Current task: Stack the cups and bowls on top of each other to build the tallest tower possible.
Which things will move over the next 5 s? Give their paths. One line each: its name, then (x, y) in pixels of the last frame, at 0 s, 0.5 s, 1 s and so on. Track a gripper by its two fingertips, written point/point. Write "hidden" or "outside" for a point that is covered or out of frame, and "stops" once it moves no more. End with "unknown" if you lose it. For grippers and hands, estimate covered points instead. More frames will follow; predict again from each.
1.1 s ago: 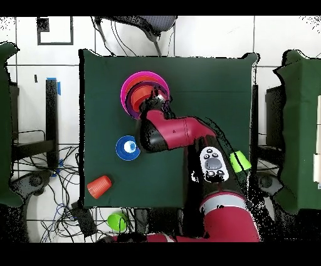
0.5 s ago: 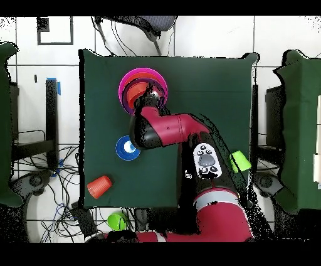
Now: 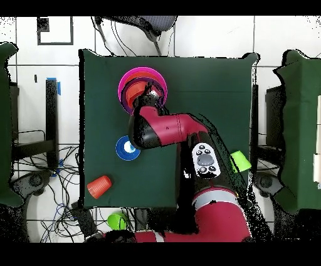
wide red cup: (140, 96) (142, 96) (140, 100) (138, 102) stops
gripper: (147, 85)/(147, 85) (151, 87)/(151, 87) (148, 90)/(148, 90) (144, 91)/(144, 91) (146, 92)/(146, 92) (146, 92)/(146, 92) (146, 92)/(146, 92) (143, 96)/(147, 91) (142, 100)/(148, 94) (142, 101)/(148, 94) (144, 103)/(150, 96)

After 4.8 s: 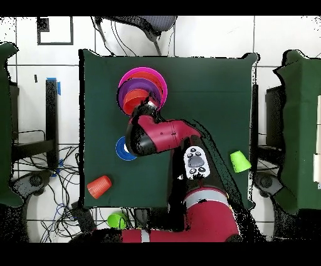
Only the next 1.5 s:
gripper: (142, 101)/(149, 95) (151, 110)/(158, 104) (159, 120)/(167, 114) (161, 123)/(169, 116)

